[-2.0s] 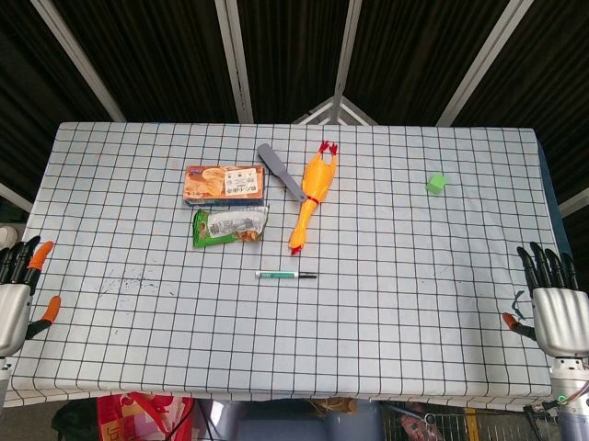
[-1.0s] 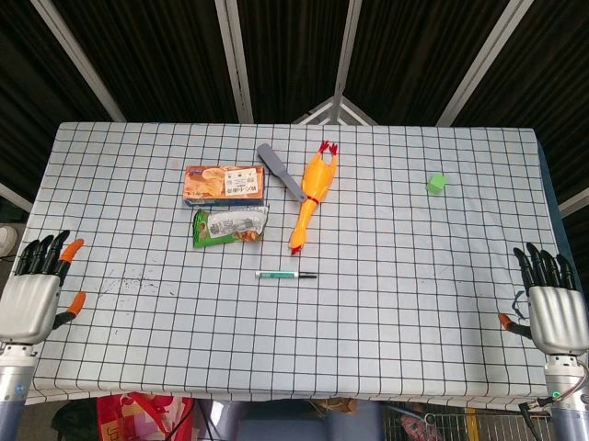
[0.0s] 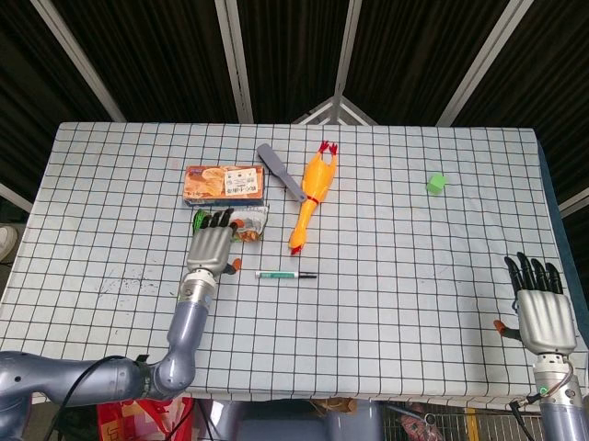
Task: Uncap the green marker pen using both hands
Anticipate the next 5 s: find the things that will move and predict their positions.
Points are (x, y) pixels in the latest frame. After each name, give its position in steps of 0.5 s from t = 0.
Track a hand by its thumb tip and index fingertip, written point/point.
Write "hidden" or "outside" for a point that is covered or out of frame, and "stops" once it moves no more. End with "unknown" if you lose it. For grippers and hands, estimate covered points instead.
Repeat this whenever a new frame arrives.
green marker pen: (280, 275) (280, 275) (280, 275) (280, 275) (281, 278) (281, 277) (277, 270) (275, 259) (285, 260) (302, 264) (307, 264)
black marker cap: (308, 275) (308, 275) (308, 275) (308, 275) (308, 277) (308, 277) (304, 273) (304, 261) (314, 263) (331, 267) (337, 267)
green snack packet: (230, 226) (232, 228) (236, 227) (242, 230) stops
left robot hand: (239, 260)/(243, 225) (263, 277)/(268, 253) (270, 282)/(274, 265) (277, 283)/(281, 269) (278, 283)/(281, 273) (278, 282)/(281, 272) (274, 275)/(277, 266) (272, 265)/(274, 255) (280, 266)/(283, 255) (297, 269)/(299, 258) (303, 268)/(305, 258)
right robot hand: (495, 322)/(506, 257) (498, 322)/(508, 259) (503, 324)/(514, 261) (506, 326)/(518, 264) (507, 327)/(519, 265) (506, 327)/(518, 266) (502, 325)/(513, 264) (487, 316)/(497, 258) (433, 298)/(437, 239) (382, 293)/(381, 234) (366, 289)/(365, 232)

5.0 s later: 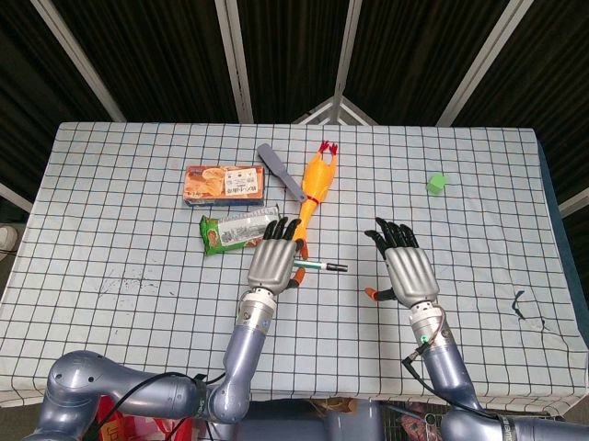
black marker cap: (337, 267) (338, 266) (330, 262) (327, 261) (328, 263) (331, 264) (332, 265) (333, 266) stops
right robot hand: (366, 289)/(365, 232) (358, 291)/(356, 241) (339, 287)/(338, 243) (335, 283)/(334, 243) (333, 282)/(333, 244) (332, 281)/(335, 252) (332, 279)/(336, 255) (334, 275)/(336, 258) (332, 274)/(335, 259) (333, 273)/(336, 262) (333, 274)/(336, 265)

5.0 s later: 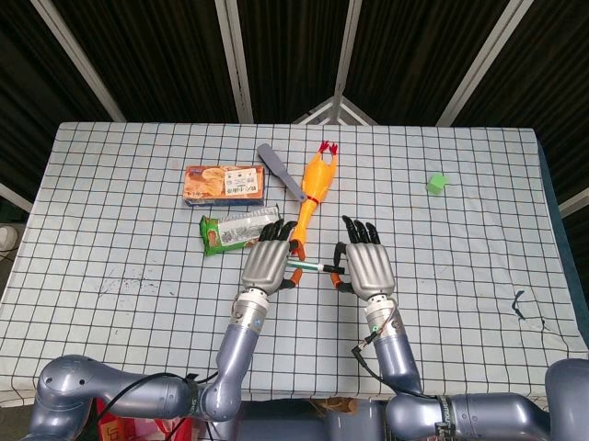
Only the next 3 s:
green marker pen: (304, 265) (302, 264) (287, 264) (243, 268) (237, 280) stops
black marker cap: (334, 269) (338, 268) (352, 269) (364, 272) (364, 266) stops
left robot hand: (300, 269)/(302, 259) (297, 269)/(300, 259) (279, 268)/(282, 258) (236, 273)/(240, 254) (222, 270)/(226, 221) (130, 273)/(128, 219) (73, 282)/(63, 226)
right robot hand: (333, 274)/(336, 265) (338, 273)/(341, 264) (352, 274)/(354, 265) (370, 279)/(371, 255) (372, 283)/(382, 226) (426, 283)/(439, 221) (473, 286)/(490, 222)

